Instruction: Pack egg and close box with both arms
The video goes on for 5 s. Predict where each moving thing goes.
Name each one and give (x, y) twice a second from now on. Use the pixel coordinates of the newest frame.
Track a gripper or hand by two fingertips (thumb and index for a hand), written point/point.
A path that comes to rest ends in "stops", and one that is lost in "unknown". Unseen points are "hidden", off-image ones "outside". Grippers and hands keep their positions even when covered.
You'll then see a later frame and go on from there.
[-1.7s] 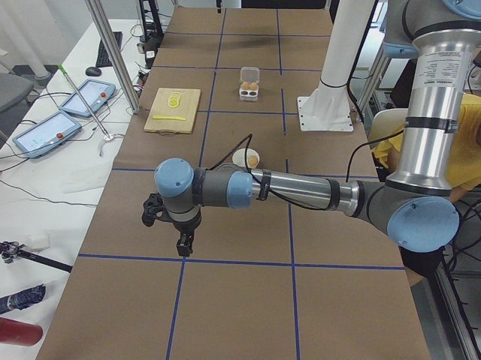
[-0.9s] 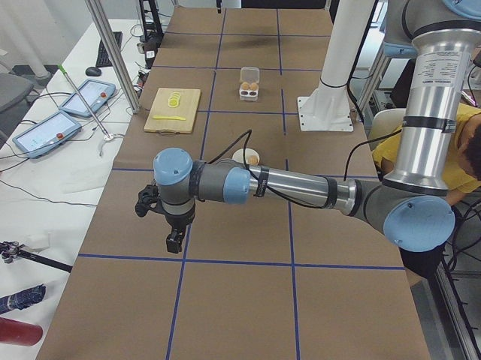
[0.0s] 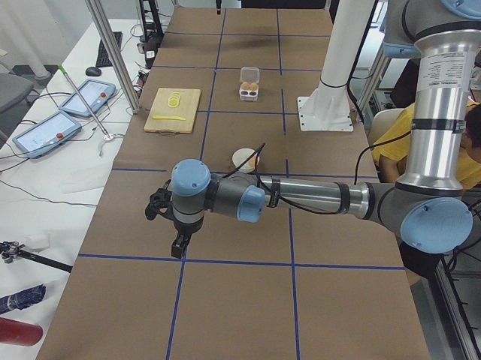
robot's left gripper: (181, 254)/(193, 229) (182, 244)/(195, 219) (189, 220)/(201, 198) (202, 188)/(215, 170) (216, 168)/(230, 154) (223, 162)/(239, 154) (234, 165)/(248, 157) (237, 161)/(252, 152) (240, 163)/(252, 155) stops

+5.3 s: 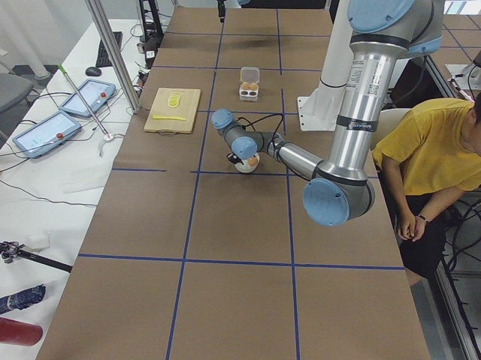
brown egg: (253, 160) (253, 160) (253, 160) (253, 160) (251, 160) (249, 159) (247, 158) (243, 137) (238, 116) (236, 97) (243, 91)
robot's left gripper: (243, 164)/(254, 157) (243, 164)/(253, 158) (245, 165)/(255, 158) (246, 165)/(257, 158) (248, 166)/(258, 160) (249, 164)/(257, 159) (239, 160)/(248, 155) (225, 145)/(233, 139) (227, 120)/(233, 114) (237, 100)/(241, 93) (244, 93)/(248, 87)

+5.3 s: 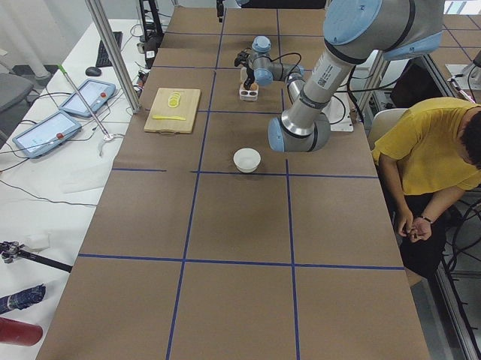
robot's left gripper: (247, 90)/(251, 84) (248, 90)/(252, 85) (248, 91)/(252, 85) (250, 91)/(254, 86) (251, 92)/(255, 86) (248, 92)/(255, 82) (234, 93)/(242, 83) (215, 112)/(224, 102) (197, 132)/(210, 122) (190, 139)/(203, 128) (190, 138)/(204, 127)
robot's right gripper: (221, 23)/(219, 17) (221, 22)/(219, 17) (221, 22)/(219, 17) (221, 22)/(219, 17) (221, 22)/(219, 17) (221, 22)/(219, 17) (221, 22)/(220, 17) (224, 28)/(224, 23) (232, 44)/(233, 41) (239, 62)/(239, 62) (245, 78)/(245, 78)

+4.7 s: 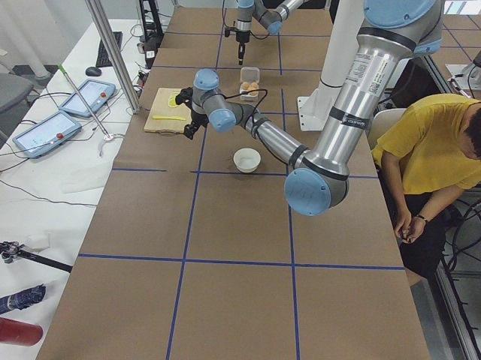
hand on the left: (407, 234)/(402, 238) (402, 225)/(397, 229) outside outside outside outside outside outside outside outside outside
hand on the right: (407, 236)/(407, 242) (403, 227)/(403, 232) (401, 228)/(403, 234) (401, 232)/(404, 240) outside outside outside outside outside (449, 239)/(454, 247) (451, 238)/(456, 246)
robot's left gripper: (191, 139)/(204, 128) (190, 138)/(203, 127) (189, 138)/(202, 127) (174, 163)/(190, 152) (153, 211)/(173, 196) (154, 245)/(175, 224) (167, 247)/(184, 224) (176, 243)/(189, 218) (177, 245)/(190, 220) (177, 243)/(191, 219) (179, 249)/(193, 225)
robot's right gripper: (241, 68)/(241, 68) (247, 85)/(247, 85) (242, 76)/(242, 76) (230, 56)/(232, 53) (222, 29)/(224, 23) (220, 12)/(220, 6) (221, 12)/(220, 6) (218, 10)/(217, 3) stops

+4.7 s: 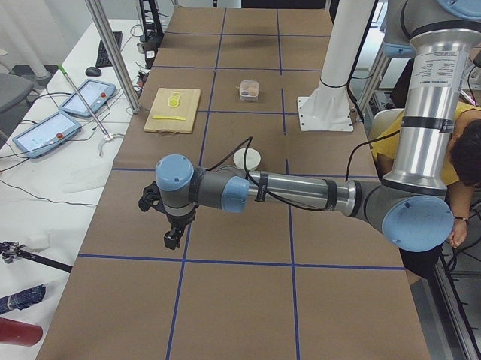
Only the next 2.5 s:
robot's left gripper: (177, 245)/(191, 221) (182, 253)/(195, 228) (188, 256)/(200, 231) stops
robot's right gripper: (215, 7)/(215, 1) (217, 9)/(217, 2) (222, 13)/(222, 6) (224, 15)/(224, 8) stops

